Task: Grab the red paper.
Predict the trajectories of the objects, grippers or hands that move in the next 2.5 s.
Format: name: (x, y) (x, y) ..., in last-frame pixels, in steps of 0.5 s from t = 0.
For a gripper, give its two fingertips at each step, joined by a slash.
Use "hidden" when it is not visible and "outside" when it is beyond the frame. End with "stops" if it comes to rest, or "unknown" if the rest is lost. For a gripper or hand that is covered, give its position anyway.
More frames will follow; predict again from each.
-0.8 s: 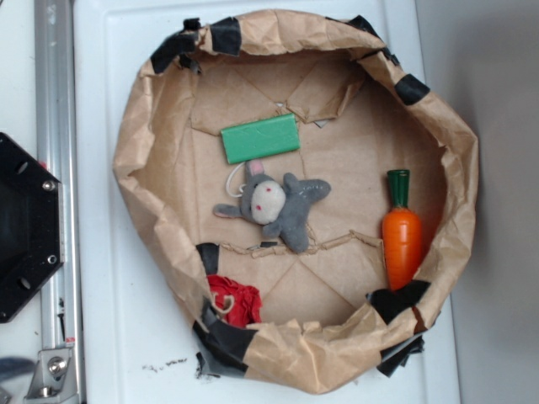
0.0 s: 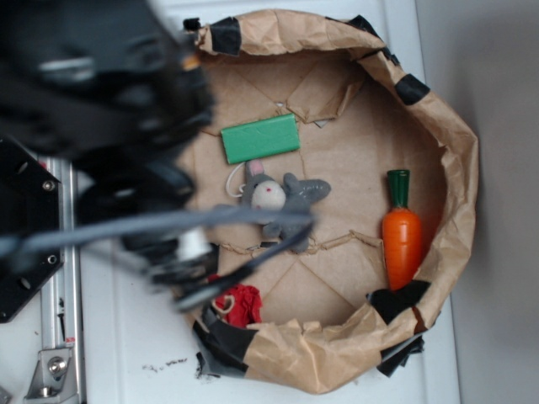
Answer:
crumpled red paper: (233, 303) (233, 303) (237, 308) (242, 321) (238, 309) (274, 215)
black robot gripper: (135, 236)/(187, 198) (223, 248)/(301, 211) (217, 298)/(288, 278) (217, 320)/(277, 306) (217, 306)/(259, 301) (253, 221)/(298, 213)

